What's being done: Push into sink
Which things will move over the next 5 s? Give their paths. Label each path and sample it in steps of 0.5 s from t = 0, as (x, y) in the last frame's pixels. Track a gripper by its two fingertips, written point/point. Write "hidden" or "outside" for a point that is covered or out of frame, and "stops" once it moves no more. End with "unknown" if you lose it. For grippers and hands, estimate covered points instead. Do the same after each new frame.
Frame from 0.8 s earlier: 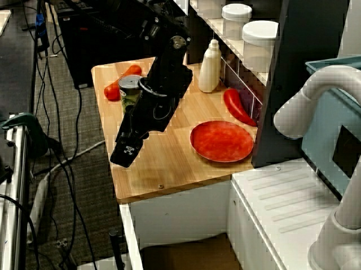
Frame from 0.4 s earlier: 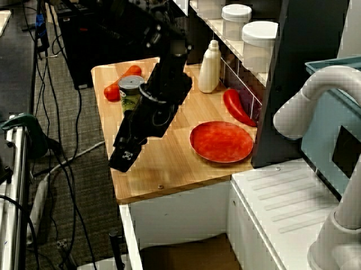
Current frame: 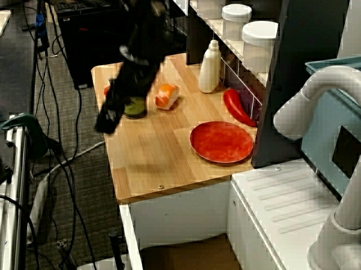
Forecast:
black robot gripper: (103, 132)/(107, 128) (101, 87)/(103, 83) (114, 75)/(115, 71) (125, 72)/(127, 68) (120, 57)/(133, 54) (116, 56)/(141, 53) (111, 59)/(139, 57) (113, 73)/(139, 69) (115, 80)/(134, 77) (118, 79)/(124, 78) (111, 78)/(117, 78)

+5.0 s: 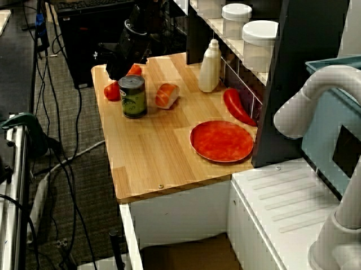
green tin can: (133, 97) (133, 97) (142, 114) (147, 124) (153, 134) (153, 134) (153, 134) (168, 168) (194, 224) (200, 251) (196, 255)
black robot gripper: (111, 78)/(117, 78) (112, 85)/(117, 85) (113, 105)/(120, 106) (113, 112)/(120, 114) (113, 120)/(120, 121) (114, 103)/(121, 105) (116, 108)/(122, 109) (123, 144)/(130, 146) (133, 192)/(141, 195) (132, 217)/(147, 220) (124, 222)/(151, 225)

